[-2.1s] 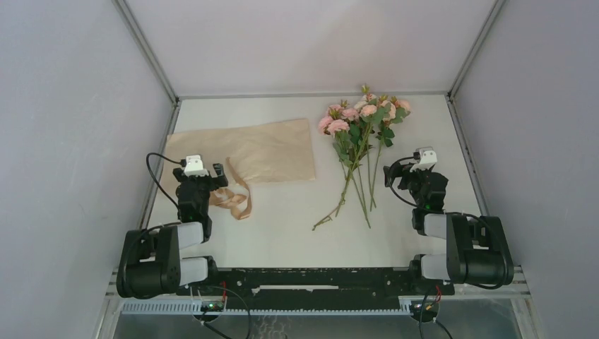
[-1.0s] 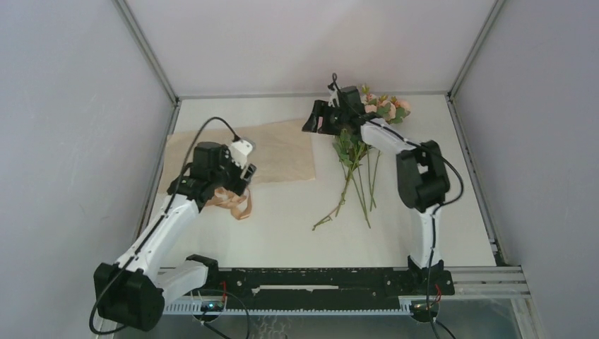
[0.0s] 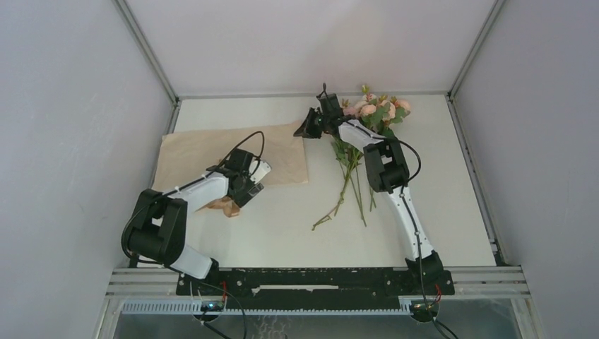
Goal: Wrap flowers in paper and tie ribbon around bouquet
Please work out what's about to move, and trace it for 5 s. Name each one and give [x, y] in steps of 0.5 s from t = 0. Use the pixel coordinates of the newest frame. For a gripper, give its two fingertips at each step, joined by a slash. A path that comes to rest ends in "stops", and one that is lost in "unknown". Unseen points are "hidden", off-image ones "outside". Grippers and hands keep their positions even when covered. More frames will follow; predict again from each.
peach wrapping paper: [232, 158] [255, 167] [279, 176] [285, 176] [265, 167] [261, 177] [263, 181] [264, 181] [265, 181] [269, 178] [293, 171]
robot's left gripper: [227, 186]/[240, 201] [209, 186]/[227, 200] [211, 156]/[234, 161] [253, 169]/[269, 172] [262, 165]/[264, 165] [254, 164]/[255, 164] [254, 168]/[254, 168] [254, 169]/[255, 169] [254, 169]/[255, 169] [242, 170]/[259, 172] [212, 172]/[237, 182]
robot's right gripper: [296, 134]/[296, 134] [313, 118]/[313, 118] [283, 209]/[283, 209] [275, 219]/[275, 219] [284, 212]/[293, 200] [307, 229]/[317, 211] [311, 232]/[318, 215] [261, 244]/[271, 219] [257, 221]/[271, 201] [281, 190]/[281, 190] [338, 158]/[338, 158]

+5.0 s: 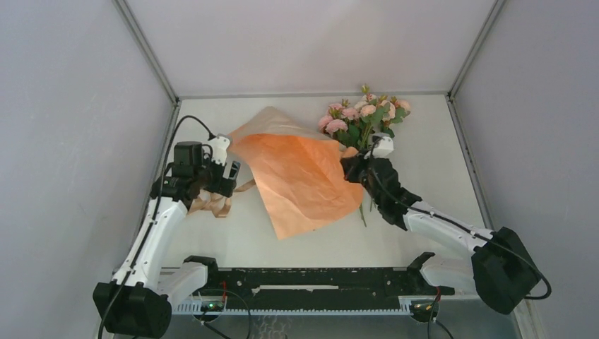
peach wrapping paper: [295, 170] [301, 167] [301, 169] [287, 167] [260, 164] [271, 167] [276, 169] stops
tan satin ribbon: [215, 199] [215, 200] [213, 201] [197, 201] [169, 204] [168, 204] [168, 204] hidden hidden [168, 204] [168, 204]
pale peach rose stem: [387, 134] [387, 134] [387, 134] [387, 134] [387, 134] [387, 134] [387, 134] [403, 133] [424, 131] [434, 120] [325, 121]
robot's left gripper: [211, 174]/[235, 184] [224, 183]/[242, 193] [212, 193]/[228, 208] [202, 196]/[205, 197] [168, 199]/[170, 200] [164, 196]/[171, 197] [192, 183]/[211, 196] [230, 181]/[243, 198] [240, 182]/[251, 200] [249, 172]/[263, 191] [272, 153]/[286, 174]
robot's right gripper: [343, 160]/[343, 160] [362, 168]/[362, 168] [357, 172]/[357, 172] [341, 170]/[341, 170] [312, 165]/[312, 165] [330, 155]/[336, 156] [377, 141]/[394, 145] [378, 153]/[383, 155] [414, 155]/[414, 155] [422, 140]/[422, 140] [307, 134]/[307, 134]

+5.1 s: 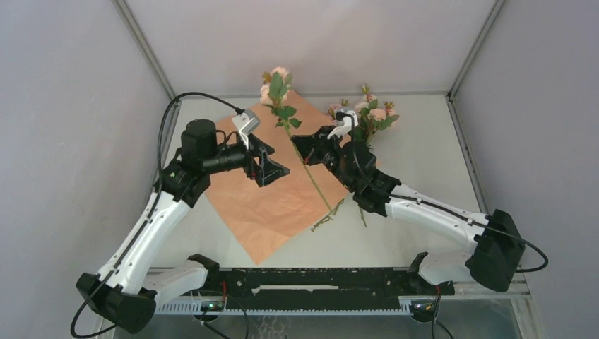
peach wrapping paper: [277, 169] [277, 169] [275, 169] [273, 169] [271, 169] [269, 169] [271, 169] [266, 170] stops
pale peach rose stem: [290, 122] [275, 136] [271, 139] stops
white rose stem: [367, 134] [367, 134] [366, 134] [364, 133] [362, 133] [368, 134] [408, 132] [399, 111] [374, 92] [308, 117] [254, 153]
peach rose stem with bud: [366, 137] [366, 137] [365, 136] [365, 135] [363, 134] [367, 131] [401, 125] [348, 116] [278, 112] stops
robot's left gripper: [275, 151]/[290, 169] [258, 147]/[273, 151] [244, 174]/[260, 176] [232, 174]/[250, 180] [228, 182]/[247, 188] [228, 182]/[246, 189] [226, 182]/[245, 189] [226, 181]/[245, 188] [225, 181]/[244, 189] [219, 179]/[239, 187] [208, 177]/[230, 184]
robot's right gripper: [295, 136]/[295, 136] [274, 130]/[274, 130] [268, 161]/[276, 160] [359, 132]/[371, 134] [363, 156]/[375, 157] [360, 158]/[363, 158] [425, 161]/[425, 161] [365, 122]/[365, 122] [429, 123]/[429, 123] [309, 133]/[309, 133] [270, 155]/[283, 151]

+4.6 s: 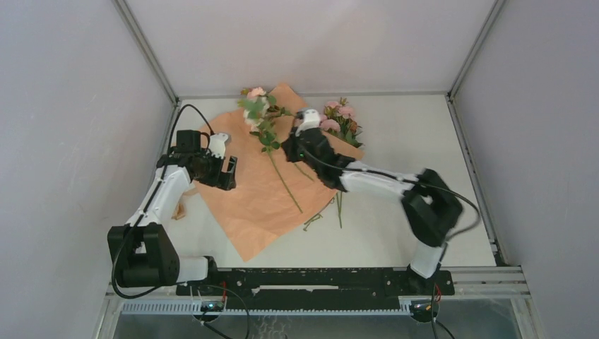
white rose stem: [270, 133] [247, 161] [248, 162] [248, 162] [247, 161] [245, 160] [245, 160] [245, 160] [245, 160] [257, 158] [264, 157]
peach rose stem with bud: [279, 111] [279, 111] [279, 111] [285, 110] [309, 88] [329, 70] [286, 115] [272, 138] [277, 140] [283, 140] [287, 140]
robot's left gripper: [214, 179]/[235, 185] [208, 180]/[230, 187] [210, 181]/[230, 188] [213, 175]/[233, 182] [221, 153]/[238, 158] [230, 146]/[247, 146] [241, 136]/[245, 136] [239, 134]/[242, 134] [224, 149]/[232, 150] [244, 153]/[252, 156] [250, 152]/[258, 156]
robot's right gripper: [283, 144]/[283, 144] [285, 141]/[297, 136] [301, 122]/[314, 112] [298, 123]/[304, 117] [319, 117]/[319, 117] [363, 74]/[363, 74] [274, 147]/[274, 147] [280, 143]/[293, 142] [357, 136]/[369, 139] [335, 143]/[346, 147] [325, 151]/[333, 154]

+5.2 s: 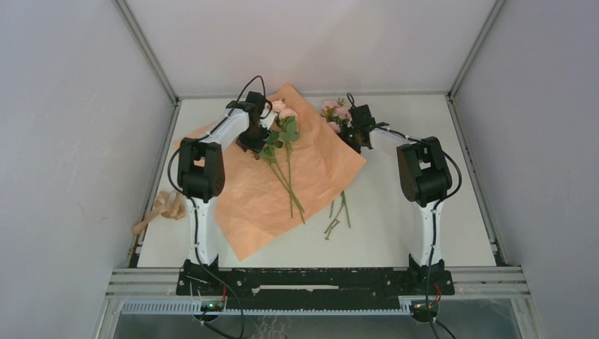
pink rose stem: [338, 139] [404, 135] [415, 121] [392, 125] [369, 117] [347, 108] [319, 104] [275, 121] [274, 134] stops
large pink rose stem: [335, 150] [398, 148] [404, 144] [387, 147] [386, 160] [385, 173] [385, 184] [385, 184] [385, 184] [397, 160] [393, 104]
dusky orange flower stem: [343, 169] [399, 170] [402, 168] [390, 173] [393, 179] [397, 186] [400, 192] stops
robot's left gripper: [247, 151]/[257, 157] [240, 170]/[253, 179] [292, 159]/[305, 175] [364, 182]/[374, 197] [376, 189]/[376, 189] [375, 162]/[375, 163] [272, 118]/[272, 118] [268, 161]/[268, 161] [270, 181]/[285, 177] [249, 149]/[274, 149] [200, 152]/[226, 152]
robot's right gripper: [339, 153]/[339, 153] [404, 145]/[404, 145] [403, 148]/[403, 148] [387, 151]/[387, 151] [389, 152]/[389, 152] [416, 152]/[434, 164] [398, 159]/[416, 167] [392, 169]/[404, 174] [383, 185]/[394, 190] [395, 175]/[395, 175] [375, 111]/[375, 111]

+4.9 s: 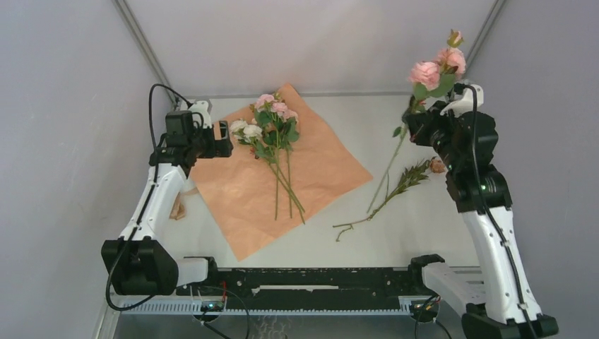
peach wrapping paper: [269, 169] [269, 169] [269, 169] [269, 169] [271, 170] [291, 176] [295, 178] [299, 181] [300, 181] [299, 178] [297, 176]
pale peach rose stem: [271, 143] [271, 143] [271, 143] [271, 143] [274, 144] [293, 151] [298, 154] [303, 156] [304, 156] [300, 153] [297, 150]
white rose stem: [265, 157] [265, 157] [265, 157] [265, 157] [267, 158] [286, 164] [290, 166] [294, 168] [294, 167] [290, 163] [286, 158]
peach rose stem with bud: [287, 140] [287, 140] [287, 140] [287, 140] [289, 140] [306, 144] [310, 146] [315, 148] [316, 148] [313, 146] [310, 144]
pink rose stem: [274, 134] [274, 134] [274, 134] [274, 134] [276, 134] [292, 140] [297, 141] [301, 143] [302, 143] [299, 140] [295, 138]
large pink rose stem: [422, 105] [277, 103] [256, 137] [256, 137] [258, 138] [278, 146] [283, 148] [288, 150] [288, 149] [283, 144] [278, 139]
robot's left gripper: [206, 146]/[232, 146] [203, 158]/[228, 159] [206, 160]/[231, 161] [208, 162]/[232, 163] [208, 162]/[232, 163] [205, 165]/[229, 167] [202, 172]/[225, 177] [204, 175]/[225, 186] stops
robot's right gripper: [405, 116]/[405, 116] [270, 118]/[270, 118] [297, 150]/[317, 148] [327, 206]/[344, 212] [330, 193]/[332, 195] [367, 185]/[367, 185] [379, 174]/[386, 178] [313, 189]/[323, 185] [309, 178]/[319, 172] [309, 172]/[309, 172] [295, 165]/[295, 165]

